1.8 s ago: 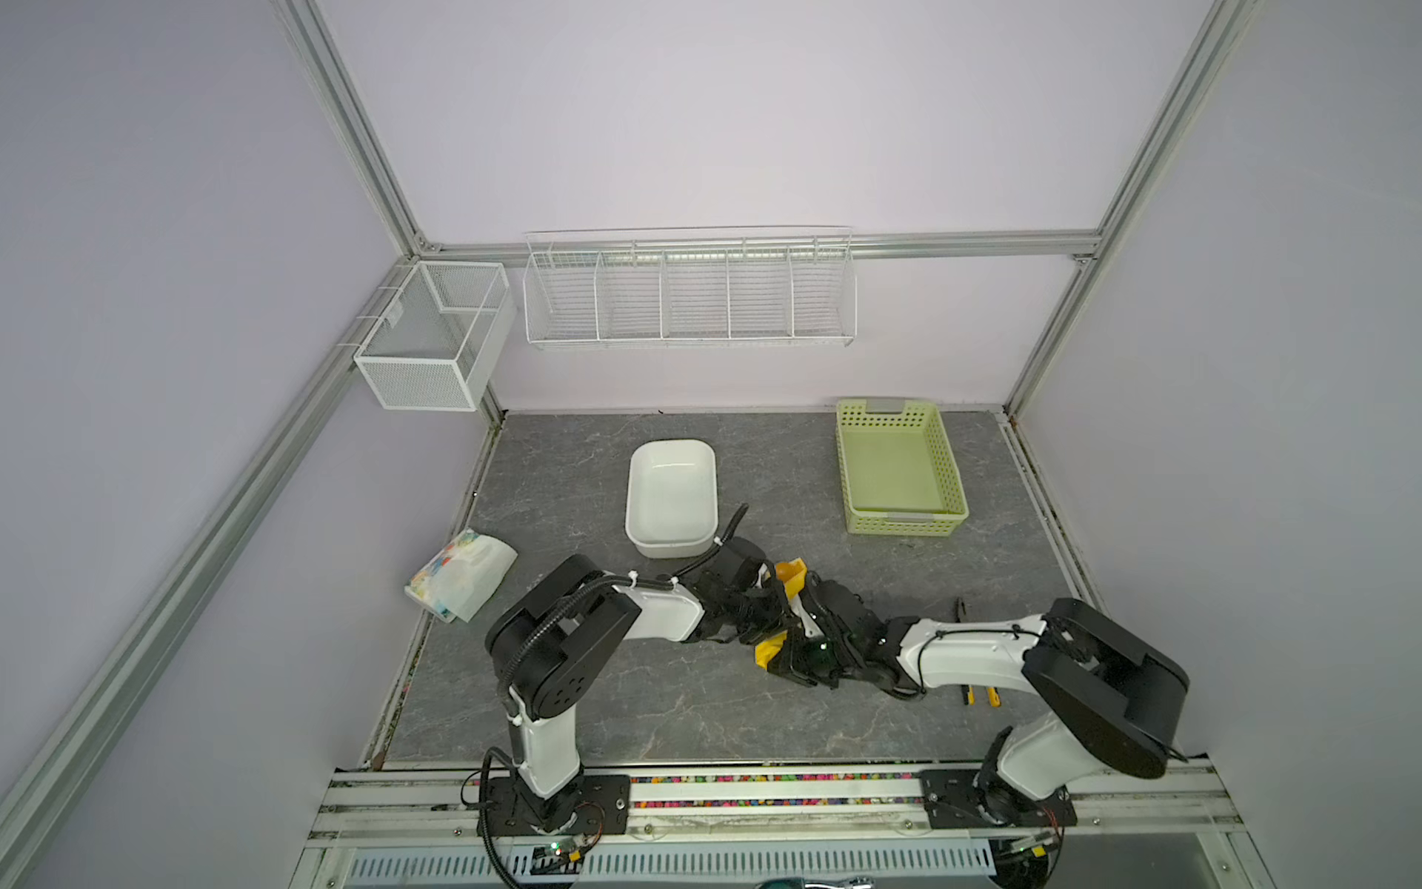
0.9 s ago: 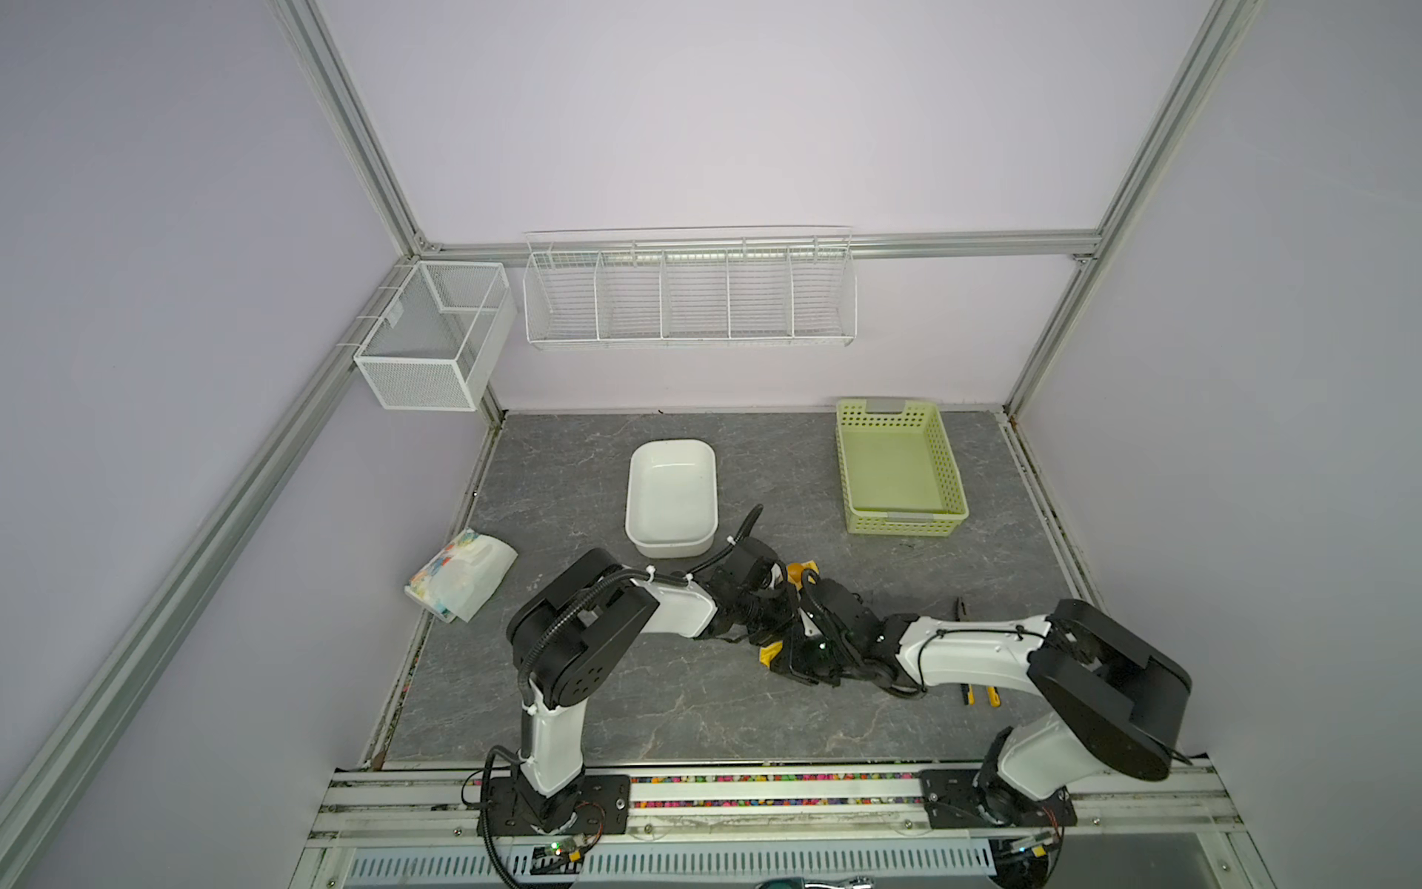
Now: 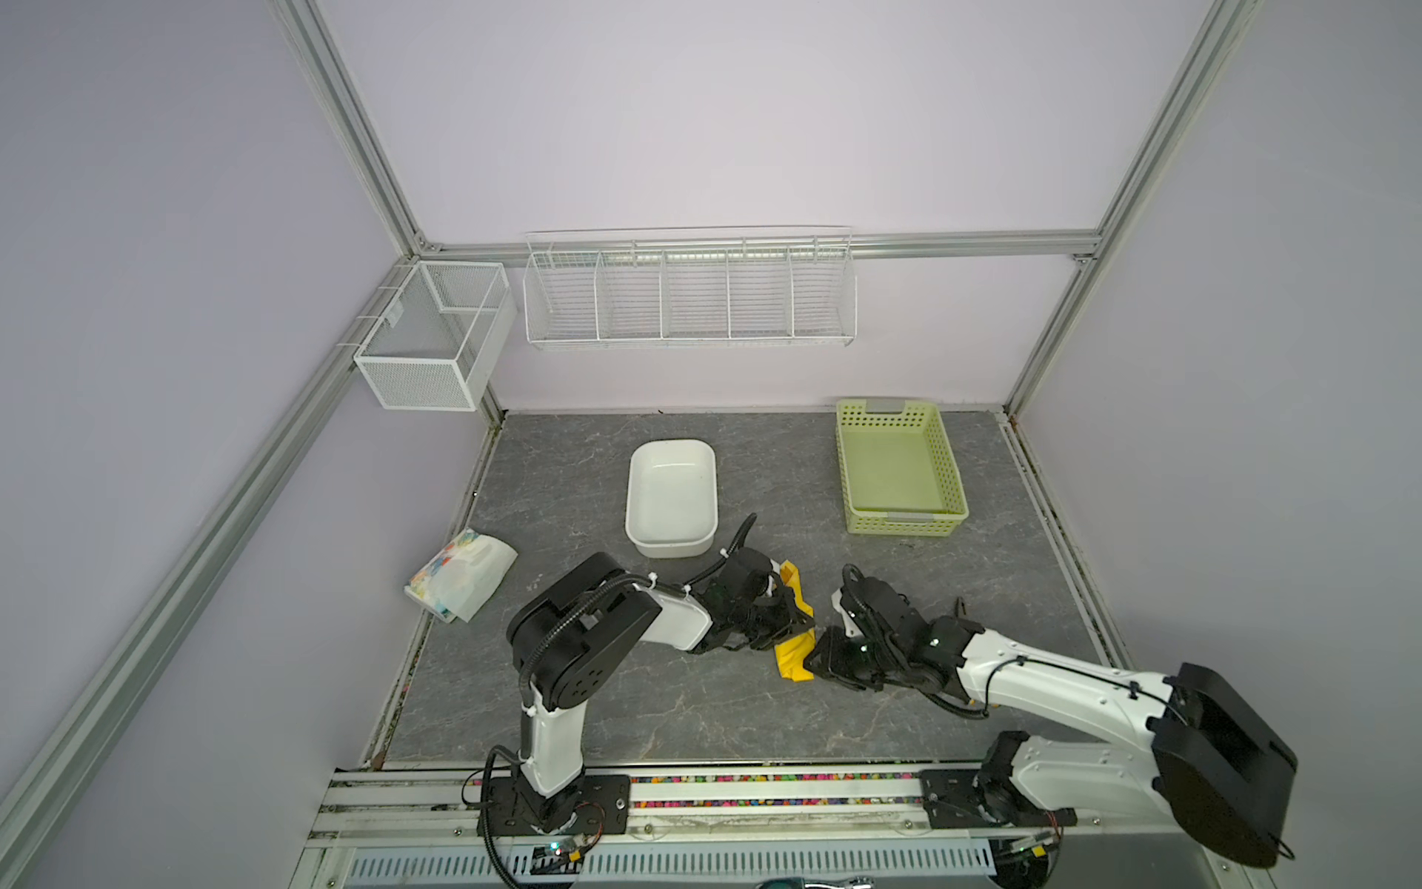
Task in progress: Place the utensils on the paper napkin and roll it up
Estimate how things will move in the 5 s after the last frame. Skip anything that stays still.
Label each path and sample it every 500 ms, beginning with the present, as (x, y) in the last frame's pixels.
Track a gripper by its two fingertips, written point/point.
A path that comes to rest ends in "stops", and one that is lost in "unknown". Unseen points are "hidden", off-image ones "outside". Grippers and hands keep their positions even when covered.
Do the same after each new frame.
left gripper: (811, 620)/(807, 627) (811, 620)/(807, 627) (813, 620)/(808, 627) (815, 620)/(811, 627) (812, 615)/(802, 627) (803, 606)/(787, 616) (797, 604)/(777, 610) (801, 617)/(781, 621) (803, 619)/(784, 623) stops
right gripper: (804, 665)/(811, 656) (793, 662)/(800, 653) (802, 666)/(809, 657) (811, 670)/(816, 661) (811, 671)/(816, 662) (810, 671)/(814, 662) (808, 671)/(813, 662) (810, 674)/(815, 665) (823, 680)/(828, 665) (832, 678)/(838, 657) (827, 658)/(833, 638)

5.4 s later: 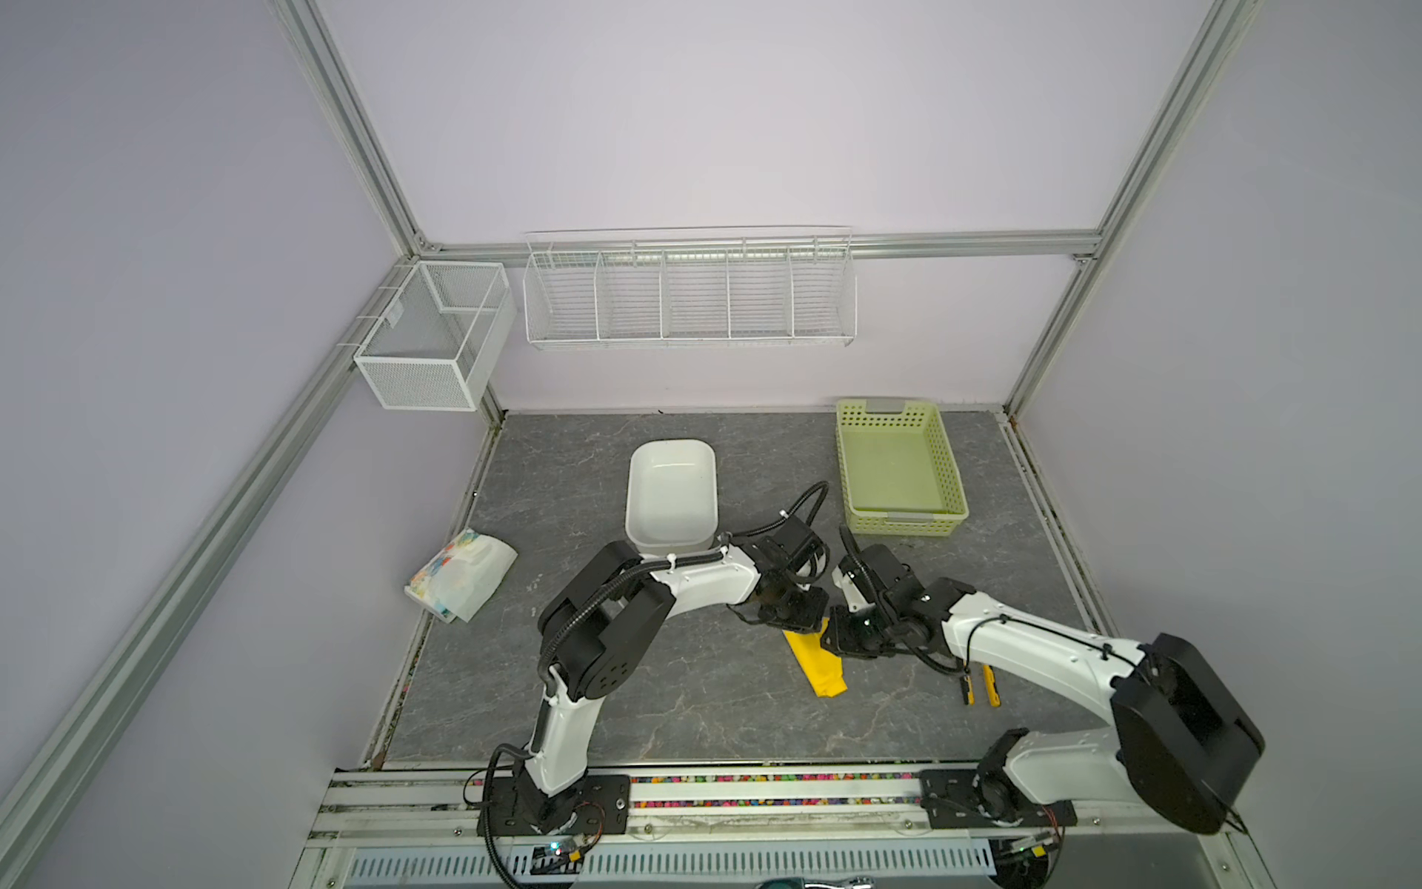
yellow paper napkin: (809, 640) (809, 640) (802, 633) (800, 632) (800, 631) (800, 631) (800, 631) (799, 622) (800, 573) (807, 463) (807, 430)
orange plastic spoon: hidden hidden hidden hidden (800, 627) (800, 627) (800, 627) (798, 617) (795, 568) (799, 458) (796, 428)
left gripper: (815, 625)/(800, 629) (815, 625)/(800, 629) (815, 625)/(800, 629) (806, 613)/(792, 621) (792, 608)/(786, 621) (793, 628)/(794, 638) (805, 629)/(801, 636) (799, 620)/(797, 627) (795, 575)/(793, 581) (803, 474)/(799, 481) (801, 448)/(797, 454)
right gripper: (822, 645)/(829, 625) (815, 651)/(824, 633) (809, 651)/(815, 640) (807, 651)/(813, 642) (807, 651)/(813, 642) (807, 651)/(813, 642) (807, 651)/(813, 642) (813, 640)/(820, 631) (830, 602)/(836, 596) (823, 548)/(831, 543) (826, 539)/(834, 525)

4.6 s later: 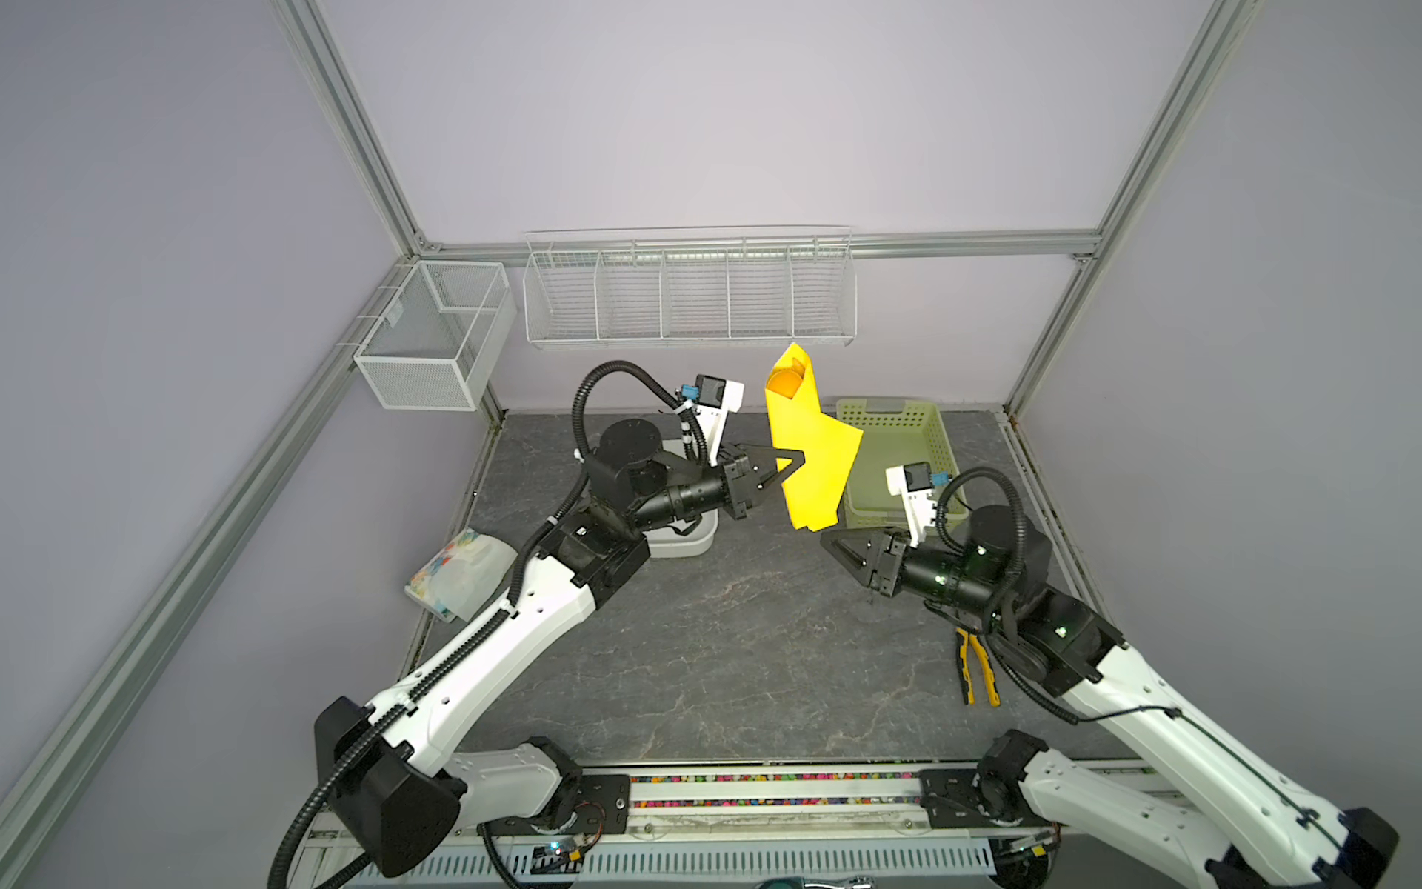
right gripper: (820, 538)/(829, 533) (827, 539)/(835, 522) (838, 540)/(842, 513) (833, 531)/(840, 509) (822, 525)/(834, 505) (818, 523)/(831, 506) (818, 522)/(830, 508) (819, 524)/(829, 510) (815, 527)/(826, 512) (824, 536)/(831, 512) (824, 536)/(835, 504)

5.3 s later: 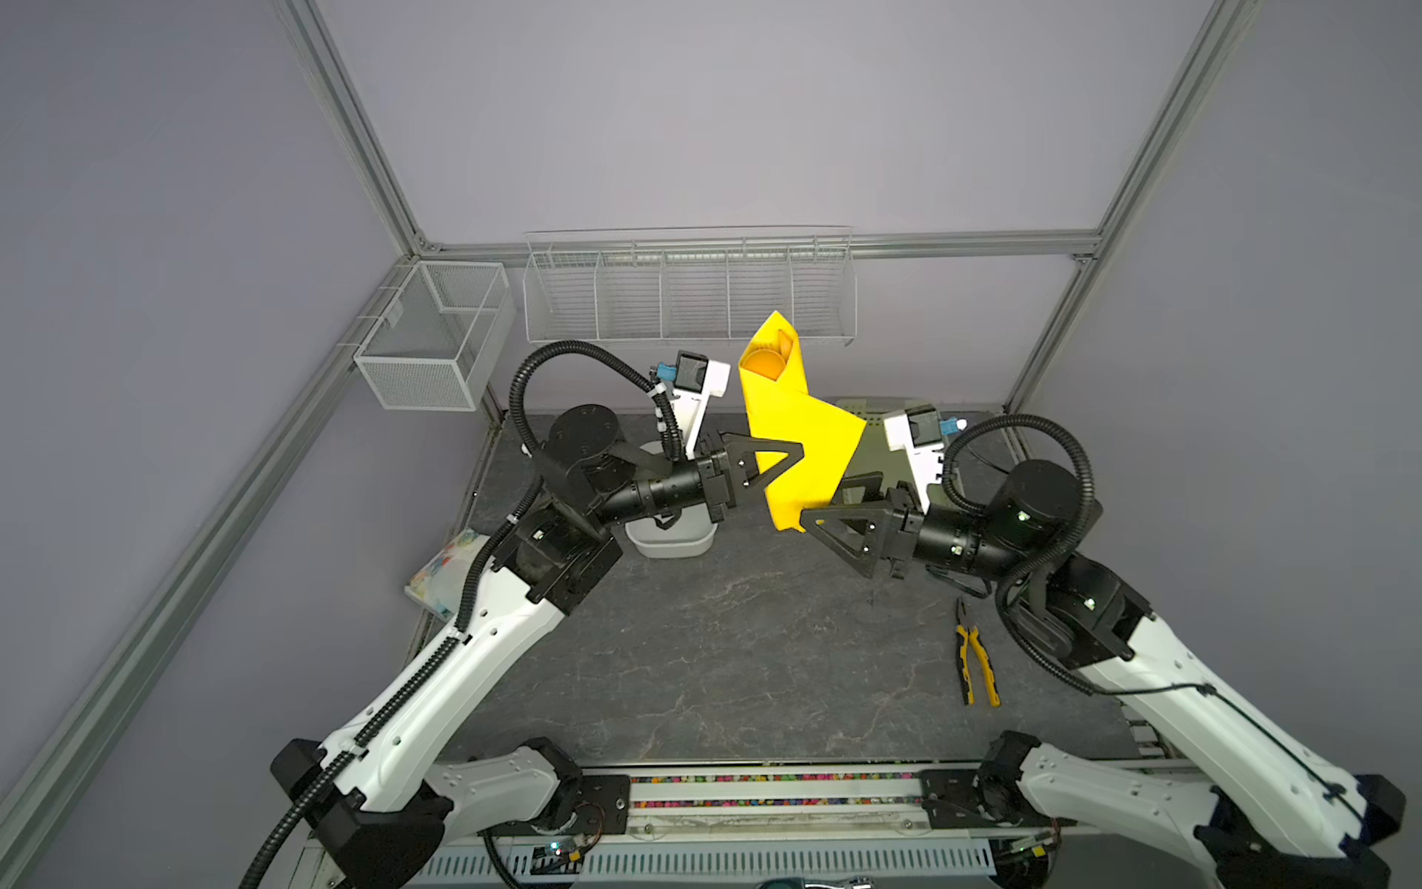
yellow paper napkin: (795, 429) (792, 426) (789, 424) (789, 426) (791, 432) (787, 436) (782, 443) (778, 450) (776, 455) (779, 450) (783, 444)
right gripper: (800, 516)/(824, 496) (794, 505)/(812, 499) (791, 502)/(807, 500) (794, 505)/(809, 502) (795, 514)/(811, 511) (808, 516)/(820, 506) (823, 498)/(832, 478) (815, 490)/(824, 469) (795, 497)/(806, 480) (789, 500)/(799, 491) (787, 497)/(796, 492)

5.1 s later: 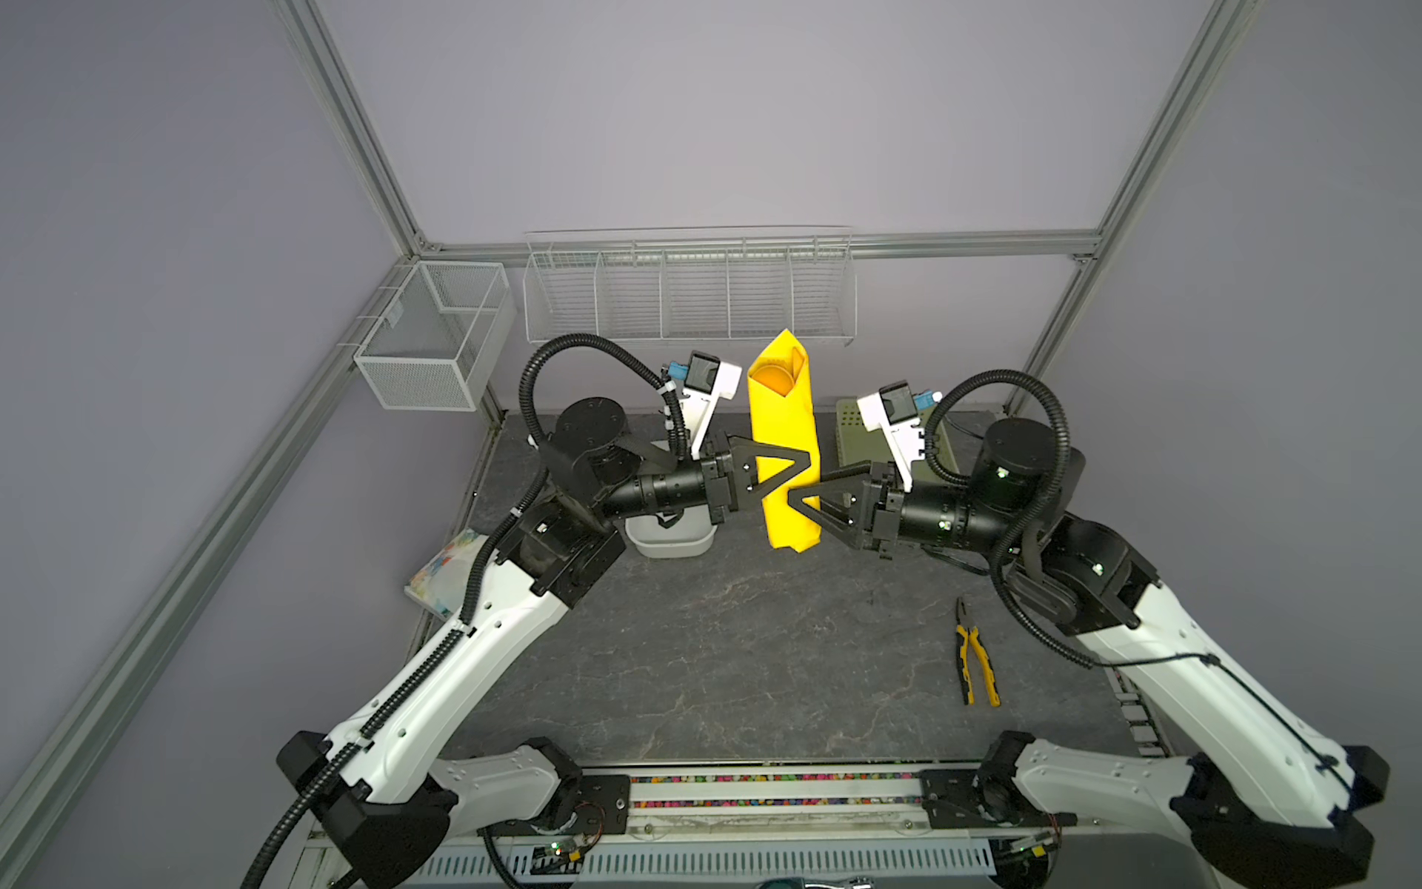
right gripper: (787, 496)/(795, 491) (782, 489)/(791, 489) (783, 496)/(792, 495) (784, 505)/(793, 502) (781, 508)/(791, 506) (790, 514)/(806, 500) (815, 522)/(825, 501) (818, 525)/(826, 507) (804, 525)/(818, 511) (807, 518)/(815, 513) (819, 512)/(827, 507)

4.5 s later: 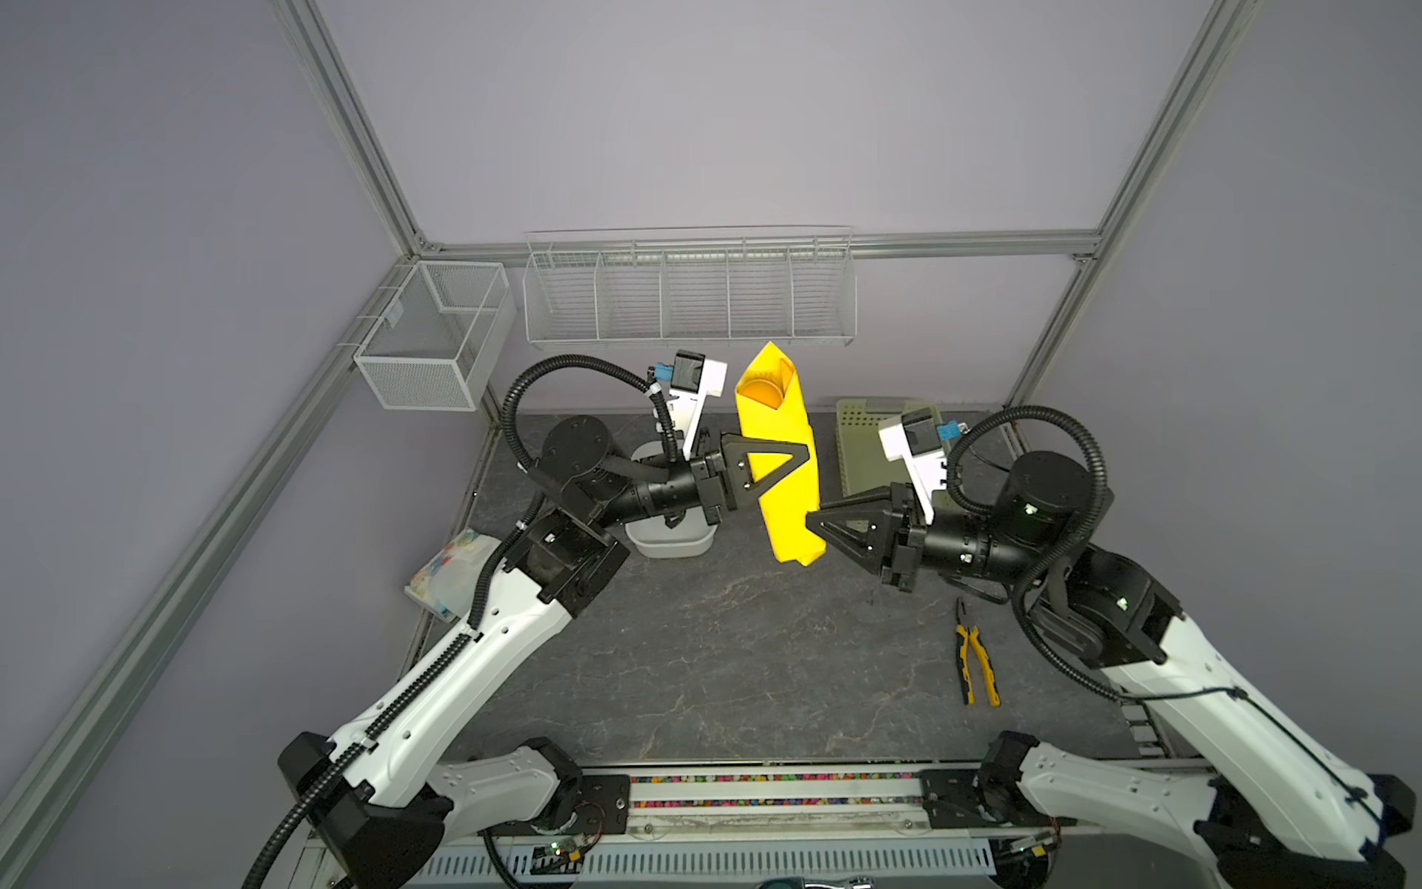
yellow paper napkin: (780, 456) (796, 452) (812, 449) (832, 445) (857, 441) (875, 441) (864, 457) (859, 468) stops
orange plastic spoon: (780, 456) (795, 452) (811, 449) (830, 445) (857, 441) (875, 441) (864, 456) (859, 466) stops
left gripper: (809, 451)/(804, 458) (787, 459)/(783, 459) (766, 467)/(762, 460) (750, 479)/(742, 467) (740, 498)/(723, 486) (733, 514)/(708, 501) (730, 516)/(706, 505) (729, 518)/(704, 507) (729, 518)/(704, 507) (733, 522)/(691, 508) (716, 530)/(667, 522)
right gripper: (807, 518)/(815, 513) (819, 512)/(827, 507) (832, 506)/(838, 501) (848, 494)/(852, 491) (868, 474)/(871, 475) (882, 460)/(884, 464) (871, 470)/(873, 474) (866, 480)/(871, 479) (869, 485)/(877, 474) (875, 473)/(891, 454) (893, 482)/(912, 460)

